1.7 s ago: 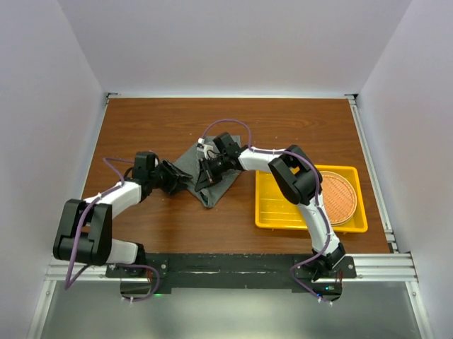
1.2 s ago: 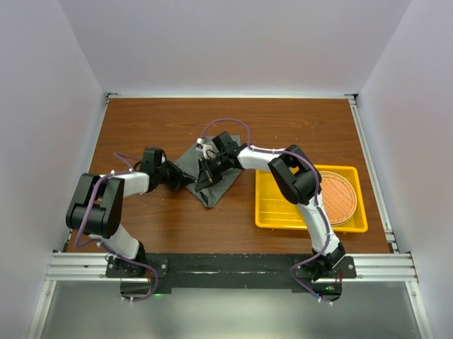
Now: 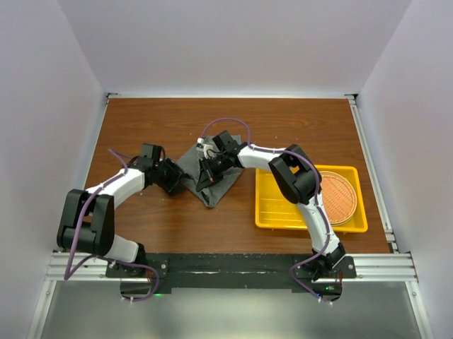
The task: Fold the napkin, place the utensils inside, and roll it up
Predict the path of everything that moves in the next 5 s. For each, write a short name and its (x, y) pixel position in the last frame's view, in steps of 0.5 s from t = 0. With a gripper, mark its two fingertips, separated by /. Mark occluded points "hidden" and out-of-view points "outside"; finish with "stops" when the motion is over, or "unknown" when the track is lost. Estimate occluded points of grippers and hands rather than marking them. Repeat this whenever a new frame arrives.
robot's left gripper: (185, 188)/(192, 178) (186, 190)/(190, 183) (188, 185)/(188, 185) (183, 192)/(189, 184) (172, 192)/(177, 185) (181, 188)/(185, 182) (181, 183)/(186, 177) (178, 178)/(182, 174) (172, 175)/(177, 169) (162, 180)/(165, 173) (160, 182)/(163, 175)
robot's right gripper: (198, 191)/(199, 190) (199, 190)/(199, 190) (199, 190)/(199, 190) (194, 193)/(200, 190) (196, 198)/(207, 191) (207, 203)/(219, 192) (215, 209)/(224, 198) (219, 203)/(222, 199) (203, 201)/(212, 186) (193, 197)/(200, 183) (196, 197)/(202, 185)

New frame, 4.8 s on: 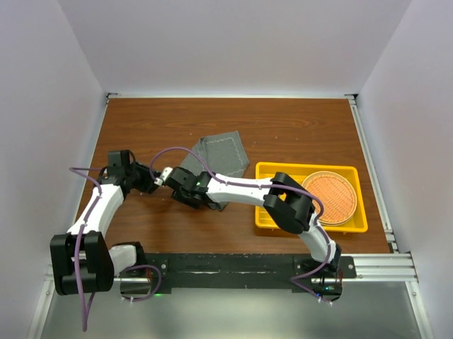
robot's left gripper: (161, 182)/(163, 175) (160, 184)/(164, 174) (162, 187)/(168, 173) (167, 193)/(173, 179) (186, 194)/(193, 181) (194, 181)/(195, 180) (200, 173)/(200, 173) stops
robot's right gripper: (195, 198)/(201, 185) (197, 198)/(202, 187) (198, 191)/(199, 190) (192, 191)/(192, 191) (195, 188)/(196, 188) (203, 184)/(203, 184) (204, 184)/(204, 184) (202, 182)/(207, 182) (214, 178)/(224, 173) (215, 188)/(221, 184) (213, 186)/(221, 180)

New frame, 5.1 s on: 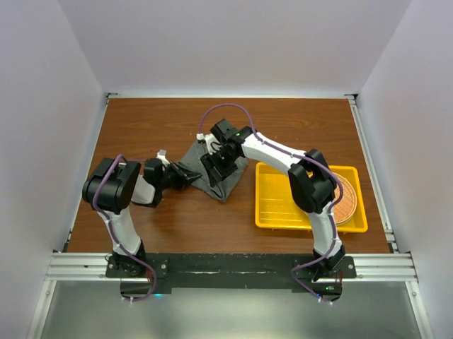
robot's right gripper: (211, 186)/(220, 180) (213, 187)/(216, 185) (218, 192)/(219, 191) (213, 188)/(226, 178) (212, 194)/(223, 184) (220, 190)/(220, 190) (217, 191)/(227, 183) (203, 185)/(206, 181) (204, 190)/(207, 186) (203, 194)/(209, 185) (206, 188)/(209, 184)

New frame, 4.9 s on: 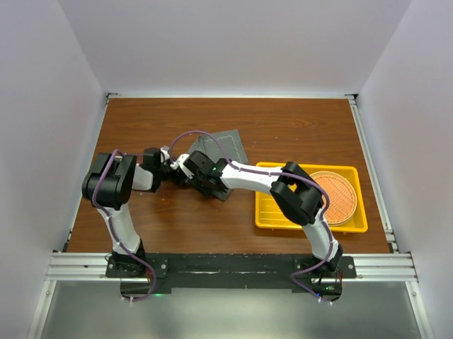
grey cloth napkin: (217, 163) (213, 162) (207, 163) (206, 167) (205, 169) (204, 171) (199, 175) (196, 176) (196, 175) (198, 174) (202, 172)
robot's left gripper: (200, 173)/(200, 173) (184, 159)/(185, 155) (174, 172)/(181, 160) (178, 191)/(186, 177) (179, 195)/(184, 182) (185, 188)/(185, 188) (179, 192)/(179, 192) (177, 195)/(177, 195) (178, 195)/(178, 194) (167, 171)/(176, 162) (190, 174)/(191, 173)
robot's right gripper: (205, 190)/(209, 184) (204, 186)/(206, 183) (196, 188)/(198, 187) (194, 195)/(195, 195) (194, 195)/(195, 195) (195, 195)/(196, 194) (192, 199)/(201, 189) (188, 208)/(195, 194) (191, 203)/(192, 202) (194, 198)/(195, 198) (200, 192)/(201, 192)

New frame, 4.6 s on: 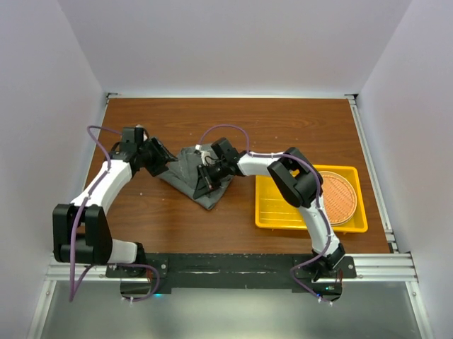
grey cloth napkin: (198, 174) (203, 171) (206, 169) (204, 168) (204, 170) (205, 170) (205, 169) (204, 171) (204, 176) (206, 178) (206, 180)
robot's left gripper: (168, 168)/(177, 160) (192, 174)/(192, 174) (194, 176)/(194, 176) (195, 179)/(195, 179) (196, 178)/(196, 178) (198, 178)/(198, 178) (199, 178)/(199, 178) (193, 177)/(193, 177) (166, 172)/(178, 160) (176, 193)/(188, 180) (182, 181)/(182, 181)
robot's right gripper: (195, 198)/(196, 198) (201, 191)/(201, 192) (203, 192)/(203, 192) (205, 187)/(211, 186) (218, 197)/(223, 194) (203, 193)/(214, 178) (197, 201)/(205, 184) (198, 192)/(200, 189) (193, 193)/(195, 194) (193, 195)/(195, 196) (196, 197)/(197, 197)

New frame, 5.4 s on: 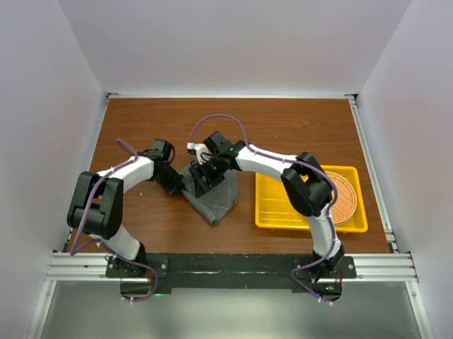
robot's left gripper: (185, 192)/(185, 191) (184, 197)/(185, 196) (183, 197)/(185, 195) (174, 178)/(183, 171) (192, 187)/(194, 185) (198, 187)/(198, 187) (200, 188)/(200, 188) (201, 188)/(201, 188) (203, 188)/(203, 188) (204, 188)/(204, 188) (189, 190)/(191, 188)
robot's right gripper: (196, 197)/(205, 190) (189, 212)/(199, 198) (194, 207)/(195, 206) (196, 205)/(198, 205) (203, 207)/(204, 206) (204, 205)/(207, 204) (214, 210)/(223, 202) (225, 212)/(229, 208) (208, 211)/(218, 195) (206, 209)/(212, 196) (198, 207)/(201, 202)

